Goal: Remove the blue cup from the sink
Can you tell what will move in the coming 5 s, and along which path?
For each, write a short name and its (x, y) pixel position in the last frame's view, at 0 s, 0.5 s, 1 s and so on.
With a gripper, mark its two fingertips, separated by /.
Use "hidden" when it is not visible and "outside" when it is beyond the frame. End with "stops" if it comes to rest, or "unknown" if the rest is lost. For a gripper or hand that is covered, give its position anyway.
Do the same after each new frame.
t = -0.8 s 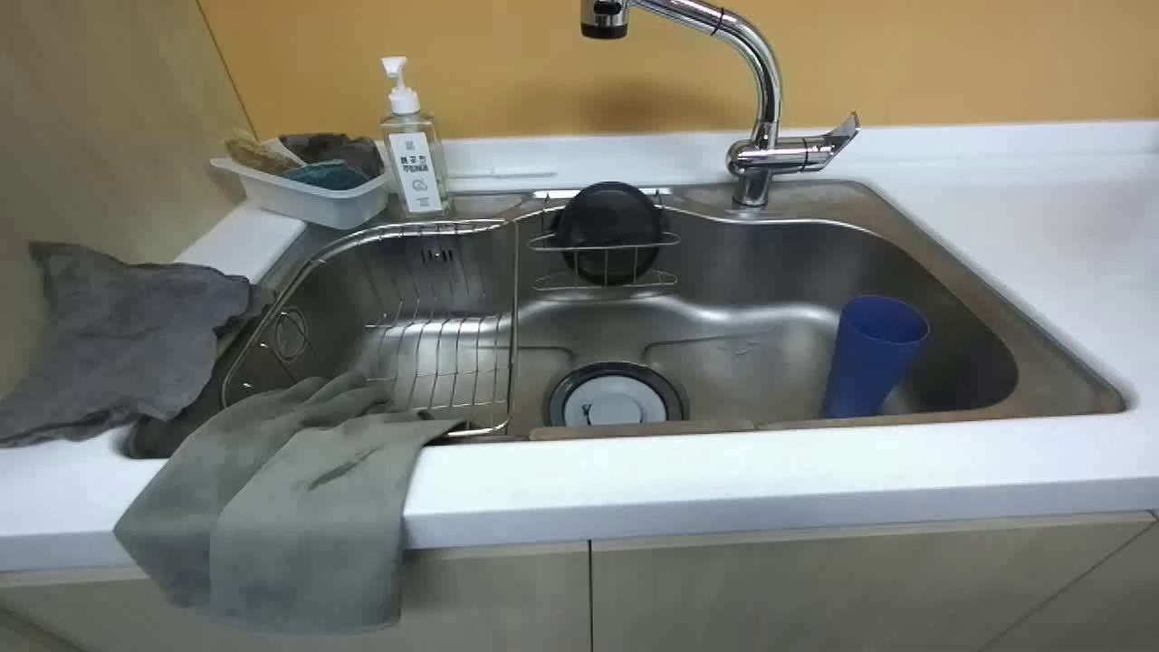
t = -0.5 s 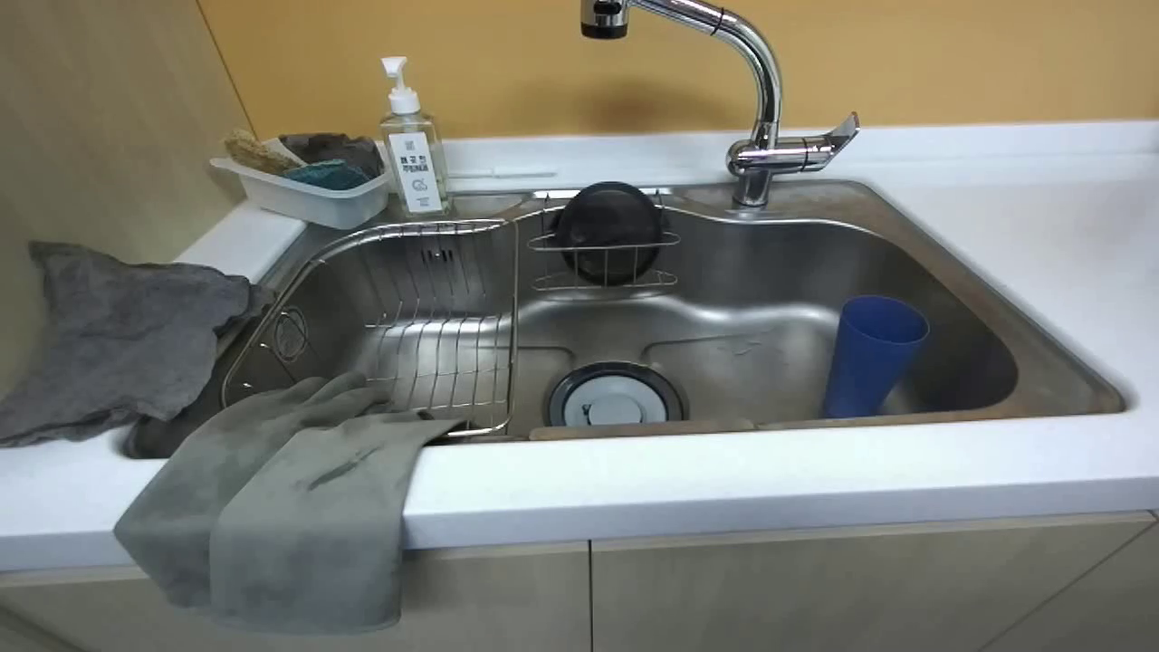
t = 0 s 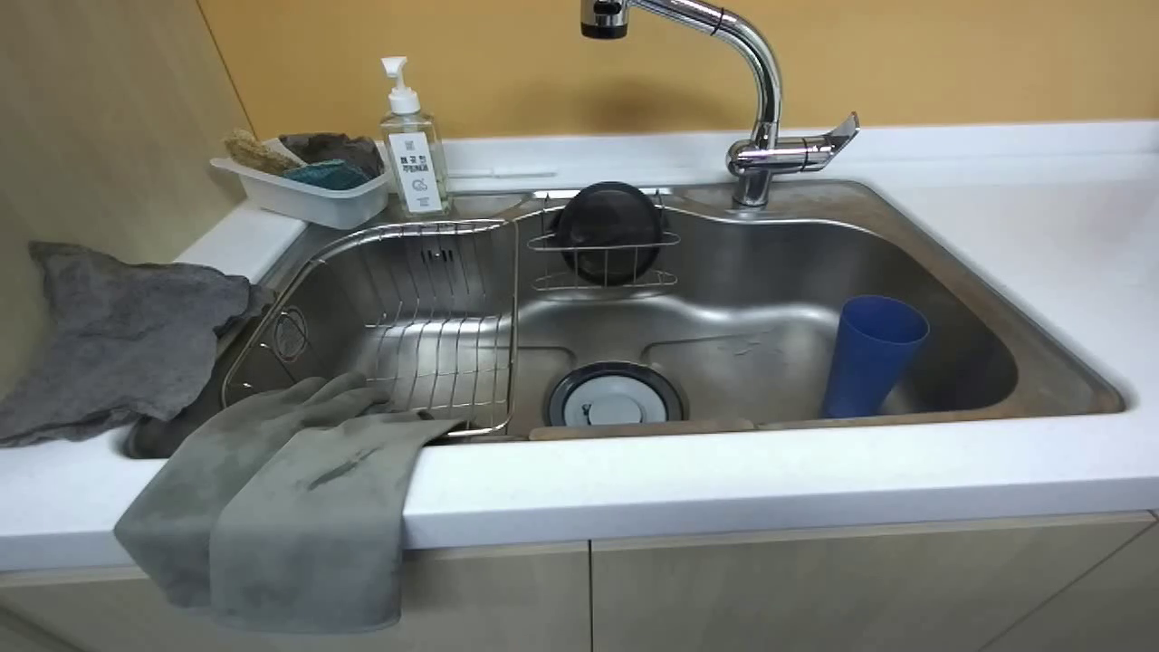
black robot gripper: outside outside outside (1134, 192)/(1157, 167) (1106, 202)/(1157, 177) (991, 259)/(1059, 226) (897, 304)/(962, 268) (847, 336)/(903, 299) (836, 357)/(886, 325) (835, 360)/(865, 339) (844, 337)/(863, 323)

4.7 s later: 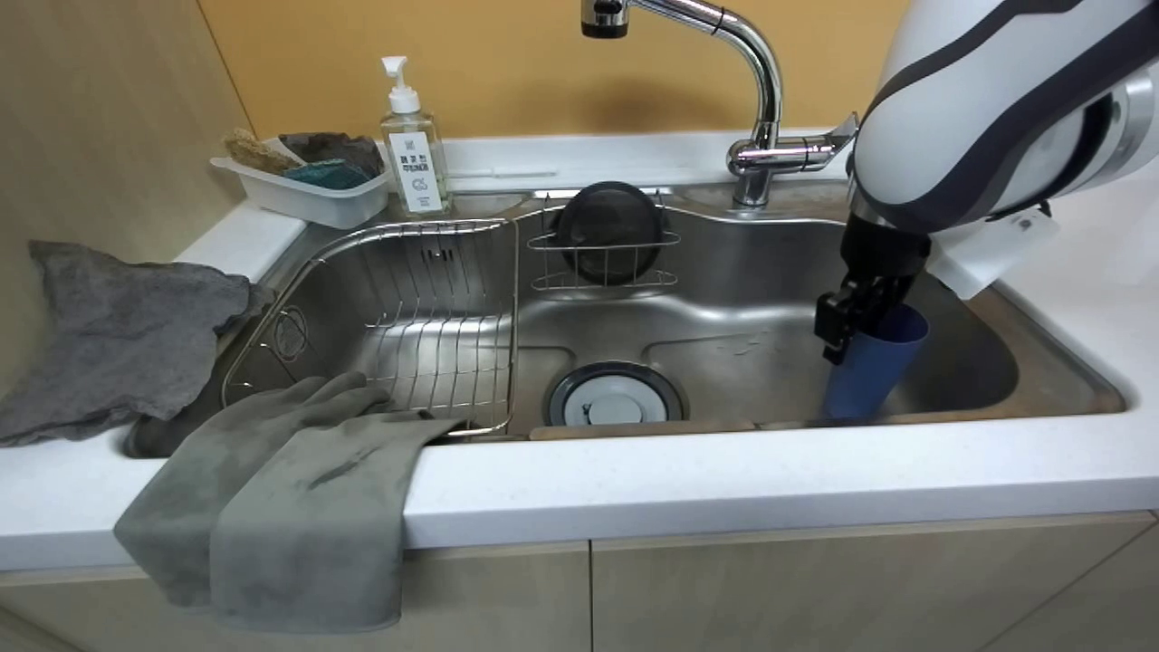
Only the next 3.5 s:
blue plastic cup: (873, 359) (881, 330) (888, 301) (949, 241) (1030, 206) (1088, 201) stops
black robot gripper: (835, 360)/(858, 344) (848, 325)/(865, 312) (862, 289)/(872, 280) (924, 219)/(934, 211) (1011, 175)/(1022, 168) (1078, 166)/(1089, 160) (1089, 175)/(1102, 169) (1078, 176)/(1125, 159)

